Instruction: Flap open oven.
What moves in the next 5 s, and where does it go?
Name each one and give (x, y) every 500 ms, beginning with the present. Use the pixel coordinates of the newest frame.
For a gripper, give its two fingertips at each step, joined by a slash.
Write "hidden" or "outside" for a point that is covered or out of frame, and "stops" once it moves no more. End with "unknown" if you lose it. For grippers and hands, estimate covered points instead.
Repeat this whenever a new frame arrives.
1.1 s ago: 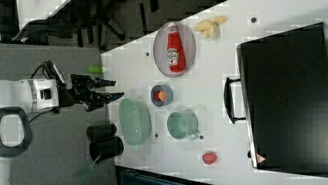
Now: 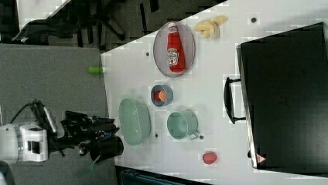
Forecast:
oven door with black handle: (239, 100) (239, 100) (239, 100) (239, 100) (239, 100) (239, 100) (238, 100) (236, 99) (234, 99) (232, 98) (231, 98)
black two-finger gripper: (115, 120)/(119, 129) (137, 126)/(141, 132) (163, 123)/(168, 127) (192, 115)/(197, 118) (217, 112)/(224, 113) (232, 107)/(239, 107) (234, 104)/(240, 103) (231, 104)/(236, 103) (226, 104)/(230, 103) (222, 104)/(225, 103) (213, 100)/(215, 99)

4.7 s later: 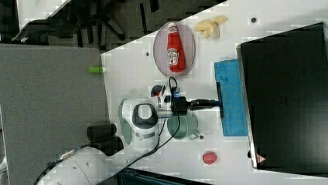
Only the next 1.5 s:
black two-finger gripper: (220, 104)/(222, 103) (208, 96)/(210, 96) (192, 90)/(195, 89) (138, 92)/(140, 95)

